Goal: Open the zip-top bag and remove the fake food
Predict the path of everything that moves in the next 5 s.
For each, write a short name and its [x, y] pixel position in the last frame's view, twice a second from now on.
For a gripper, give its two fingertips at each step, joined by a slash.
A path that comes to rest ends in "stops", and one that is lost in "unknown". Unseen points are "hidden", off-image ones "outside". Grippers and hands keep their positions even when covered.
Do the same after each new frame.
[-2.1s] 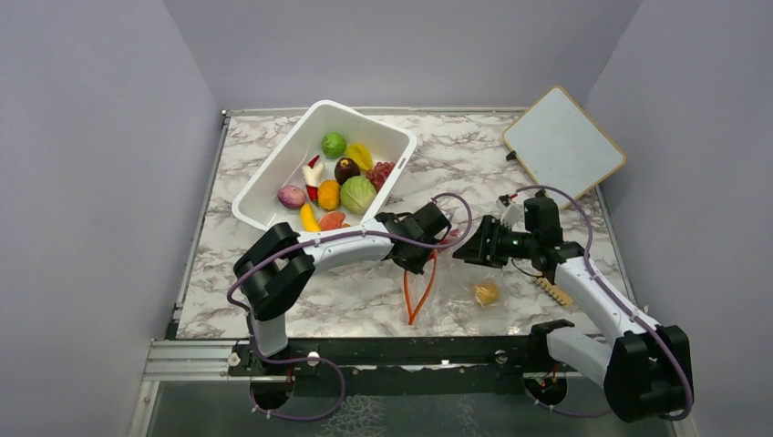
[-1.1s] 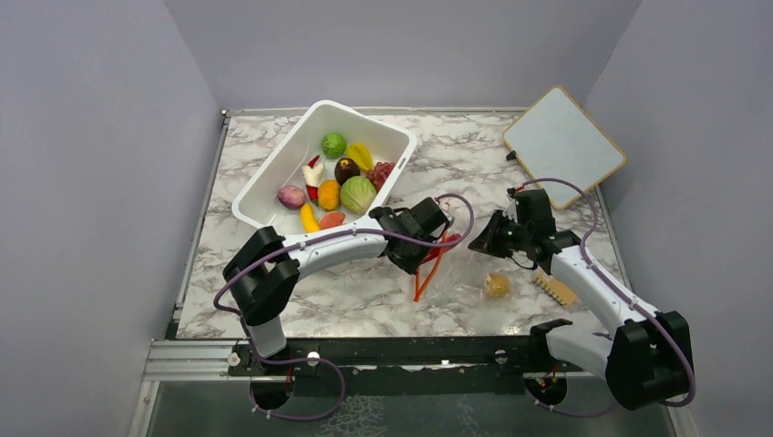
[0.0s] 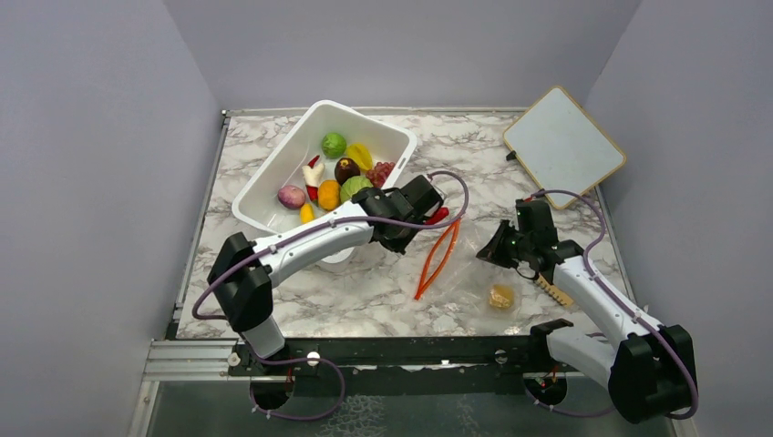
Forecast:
red chili pepper: [430, 221] [385, 168] [349, 153] [326, 134] [312, 163] [309, 169] stops
robot's left gripper: [395, 243]/[397, 244] [366, 199]/[368, 199] [333, 213]/[334, 212] [316, 175]/[318, 175] [301, 177]/[315, 177] [298, 171]/[317, 170] [386, 205]/[402, 210] [420, 246]/[432, 250] [429, 263]/[441, 266] stops
robot's right gripper: [479, 255]/[479, 255] [478, 256]/[479, 257] [477, 257]/[478, 258] [476, 258]/[477, 259] [477, 259]/[478, 260] [476, 260]/[477, 260] [470, 253]/[471, 253] [466, 251]/[467, 251] [463, 246]/[464, 246] [477, 238]/[486, 242] [515, 263]/[526, 274]

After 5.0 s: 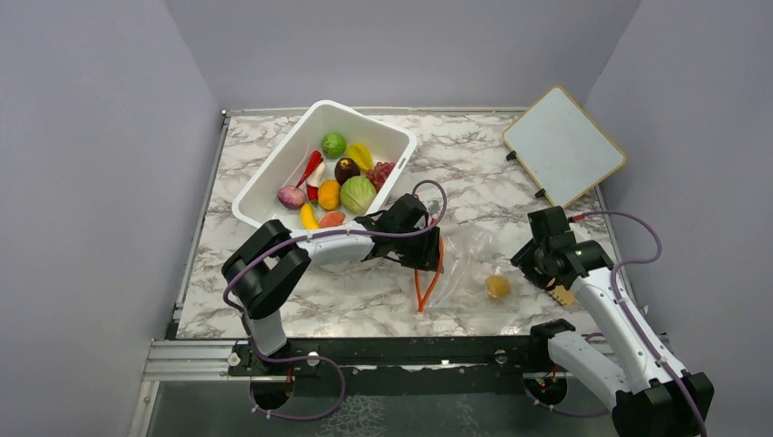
round yellow-orange fruit: [498, 286] [489, 293] [475, 286] [494, 274] [493, 271] [475, 281] [471, 283] [468, 284] [466, 283] [463, 281] hidden
robot's left gripper: [431, 269]/[443, 270] [430, 270]/[442, 271] [427, 280]/[439, 282] [427, 280]/[440, 281] [430, 278]/[442, 280] [434, 280]/[448, 281] [449, 280]/[464, 282] [450, 287]/[467, 290] [453, 285]/[468, 287] [449, 283]/[463, 287] [440, 277]/[456, 283]
robot's right gripper: [516, 263]/[527, 274] [507, 286]/[513, 293] [485, 277]/[487, 280] [507, 255]/[513, 262] [502, 262]/[507, 268] [487, 276]/[491, 281] [480, 282]/[483, 286] [476, 283]/[479, 287] [473, 283]/[476, 288] [478, 284]/[481, 288] [482, 285]/[484, 289]

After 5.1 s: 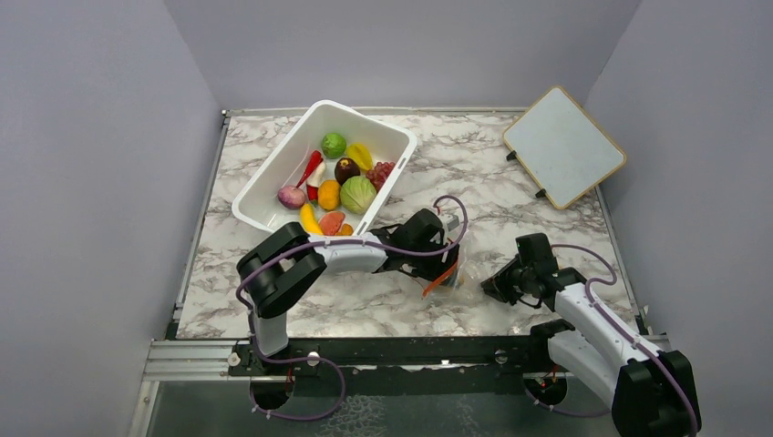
robot's left gripper: [440, 276]/[456, 283] [443, 271]/[463, 278] [437, 270]/[454, 277] [430, 271]/[447, 278] [428, 271]/[445, 278] [425, 270]/[443, 277] [417, 267]/[436, 274] [416, 268]/[434, 275] [415, 267]/[434, 274] [414, 255]/[433, 262] [385, 217]/[406, 223]
robot's right gripper: [482, 285]/[484, 289] [482, 285]/[484, 289] [486, 283]/[489, 287] [489, 249]/[503, 266] [477, 266]/[486, 290] [466, 287]/[469, 296] [482, 288]/[483, 291] [489, 250]/[493, 257] [481, 231]/[489, 237] [461, 234]/[464, 235] [463, 272]/[465, 274]

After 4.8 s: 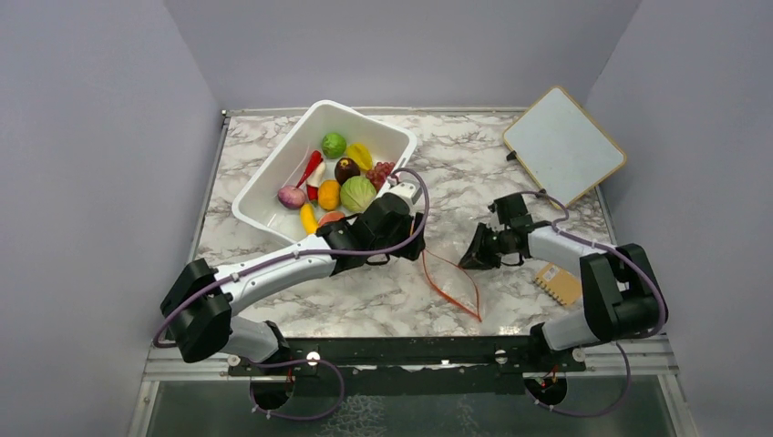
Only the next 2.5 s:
robot's left gripper: [401, 236]/[422, 243] [343, 195]/[364, 195] [318, 210]/[339, 207] [309, 213]/[342, 207] [271, 165]/[310, 153] [239, 148]/[282, 133]
robot's right gripper: [460, 264]/[463, 265] [464, 257]/[469, 260] [462, 249]/[470, 254] [467, 235]/[479, 241] [500, 169]/[530, 169] [524, 135]/[571, 130]

